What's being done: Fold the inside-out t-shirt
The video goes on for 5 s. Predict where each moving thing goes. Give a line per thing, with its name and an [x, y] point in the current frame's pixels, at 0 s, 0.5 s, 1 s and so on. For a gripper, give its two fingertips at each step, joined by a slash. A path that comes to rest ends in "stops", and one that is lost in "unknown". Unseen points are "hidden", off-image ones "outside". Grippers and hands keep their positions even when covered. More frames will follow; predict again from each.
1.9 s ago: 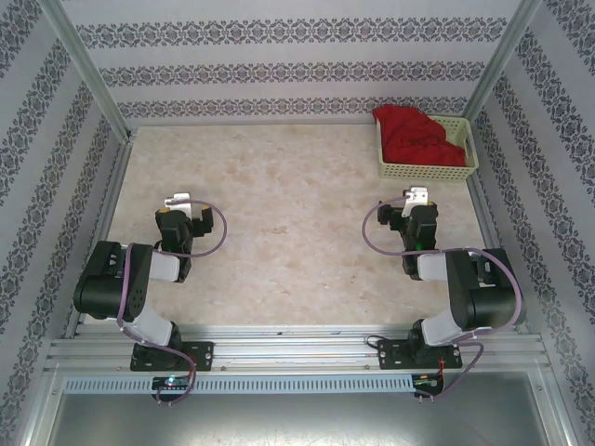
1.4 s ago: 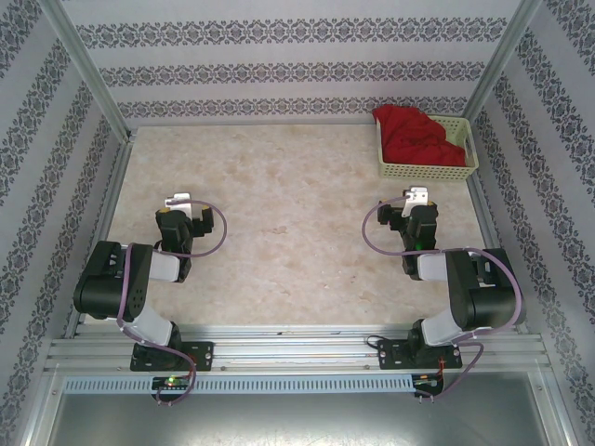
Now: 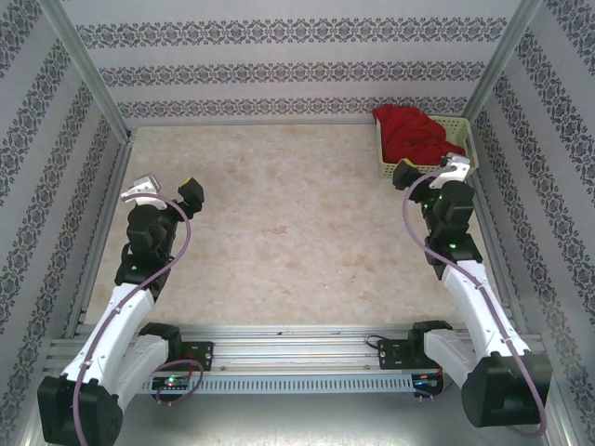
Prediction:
red t-shirt: [415, 140] [415, 140] [415, 140] [415, 140] [409, 138] [412, 134] [411, 123] [320, 158] [281, 227] [282, 227] [288, 227]
robot's left gripper: [160, 191]/[191, 179] [189, 209]/[215, 198] [189, 211]/[215, 200] [190, 211]/[216, 200] [183, 210]/[208, 200] [181, 215]/[206, 205] [186, 215]/[210, 206] [180, 224]/[206, 210] [191, 243]/[218, 228] [223, 225]/[248, 216] [249, 226]/[252, 225]
robot's right gripper: [405, 161]/[438, 172] [401, 129]/[429, 144] [400, 135]/[426, 148] [403, 147]/[416, 154] [407, 133]/[409, 134] [412, 126]/[413, 126] [411, 98]/[412, 99] [331, 127]/[332, 127] [322, 226]/[348, 225] [320, 228]/[343, 231] [299, 214]/[317, 216]

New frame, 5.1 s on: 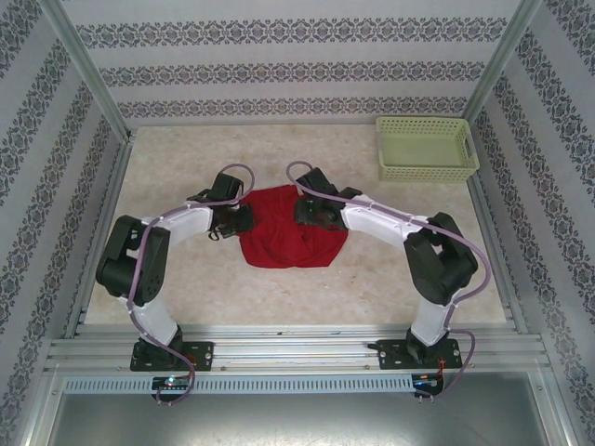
red t-shirt: [289, 227] [284, 190] [292, 230] [296, 208] [297, 242] [297, 242] [295, 242] [286, 245] stops
robot's left gripper: [249, 225]/[250, 225] [212, 168]/[212, 168] [219, 208]/[219, 208] [206, 170]/[207, 169] [215, 236]/[236, 230] [267, 221]/[289, 219] [262, 216]/[263, 216] [192, 278]/[192, 278] [187, 280]/[187, 280] [186, 281]/[186, 281] [180, 269]/[180, 269]
robot's right gripper: [300, 213]/[311, 214] [338, 165]/[338, 165] [346, 209]/[346, 209] [358, 169]/[358, 169] [334, 272]/[334, 272] [329, 263]/[329, 263] [337, 266]/[337, 266] [313, 236]/[335, 237] [279, 194]/[300, 191] [269, 204]/[284, 201] [306, 171]/[306, 171]

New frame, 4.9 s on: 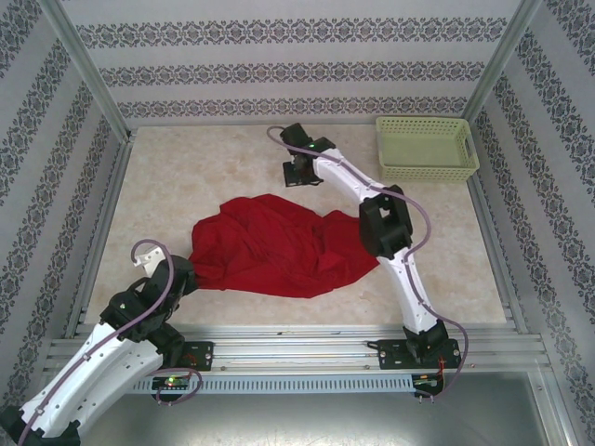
red t-shirt: [284, 249] [284, 249] [284, 249] [285, 243] [294, 216] [302, 188] [308, 181] [310, 206] [300, 216] [293, 214] [292, 215]
robot's left gripper: [182, 273]/[182, 272] [180, 269]/[181, 269] [180, 271]/[181, 271] [174, 267]/[174, 267] [174, 265]/[174, 265] [194, 187]/[195, 187] [133, 128]/[134, 128] [152, 119]/[152, 119] [181, 149]/[182, 149] [185, 141]/[193, 136] [194, 173]/[214, 162]
robot's right gripper: [297, 180]/[297, 180] [281, 176]/[294, 174] [270, 201]/[282, 198] [304, 165]/[304, 165] [358, 202]/[358, 202] [379, 126]/[379, 126] [461, 91]/[461, 91] [459, 59]/[459, 59] [363, 112]/[363, 112] [346, 109]/[364, 114] [350, 151]/[373, 156]

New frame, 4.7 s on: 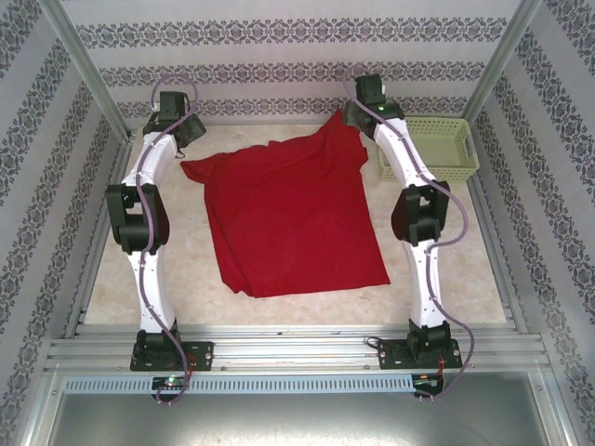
robot's left gripper: [178, 138]/[194, 128] [219, 206]/[240, 197] [219, 245]/[234, 238] [208, 243]/[223, 237] [262, 282]/[282, 293] [269, 289]/[286, 306] [269, 288]/[277, 296] [272, 286]/[275, 288] [275, 284]/[275, 284] [275, 266]/[275, 266] [276, 258]/[276, 258]
robot's right gripper: [352, 116]/[372, 121] [345, 196]/[367, 203] [352, 244]/[371, 256] [355, 248]/[375, 260] [370, 255]/[392, 268] [368, 255]/[390, 268] [371, 253]/[392, 267] [369, 254]/[390, 268] [368, 255]/[389, 269] [327, 260]/[352, 267] [288, 272]/[314, 266]

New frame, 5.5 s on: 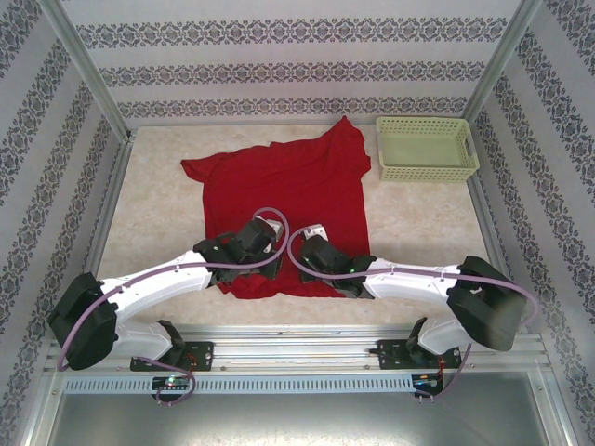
red t-shirt: [287, 216] [287, 216] [287, 216] [287, 216] [287, 216] [287, 216] [289, 213] [289, 210] [288, 208] [286, 206] [284, 204]
robot's left gripper: [277, 260]/[278, 260] [275, 260]/[293, 267] [269, 240]/[284, 243] [268, 252]/[295, 266] [264, 229]/[288, 235] [278, 221]/[278, 221] [285, 212]/[286, 212] [286, 201]/[286, 201] [277, 202]/[277, 202] [260, 195]/[260, 195] [247, 194]/[248, 194]
robot's right gripper: [303, 259]/[303, 259] [299, 247]/[299, 247] [302, 248]/[302, 248] [306, 239]/[306, 239] [304, 239]/[305, 239] [298, 241]/[314, 241] [278, 265]/[295, 264] [270, 258]/[287, 254] [272, 244]/[293, 237] [265, 245]/[291, 231] [273, 251]/[297, 234]

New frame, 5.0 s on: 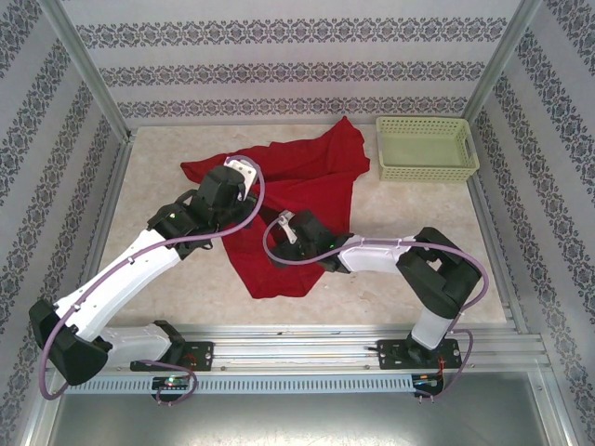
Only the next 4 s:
red t-shirt: [284, 204] [284, 204] [285, 199] [290, 196] [288, 201] [280, 211] [271, 226] [264, 243] [265, 258]
robot's left gripper: [248, 194]/[248, 194] [249, 192]/[250, 192] [273, 184]/[273, 184] [287, 186]/[287, 186] [275, 164]/[276, 164] [271, 155]/[271, 155] [219, 138]/[219, 138] [210, 183]/[211, 183] [205, 215]/[222, 212]
robot's right gripper: [273, 251]/[297, 233] [283, 250]/[306, 232] [273, 234]/[299, 221] [275, 204]/[304, 201] [278, 195]/[306, 196] [287, 194]/[301, 194] [283, 220]/[283, 220] [272, 238]/[272, 238] [288, 227]/[288, 227]

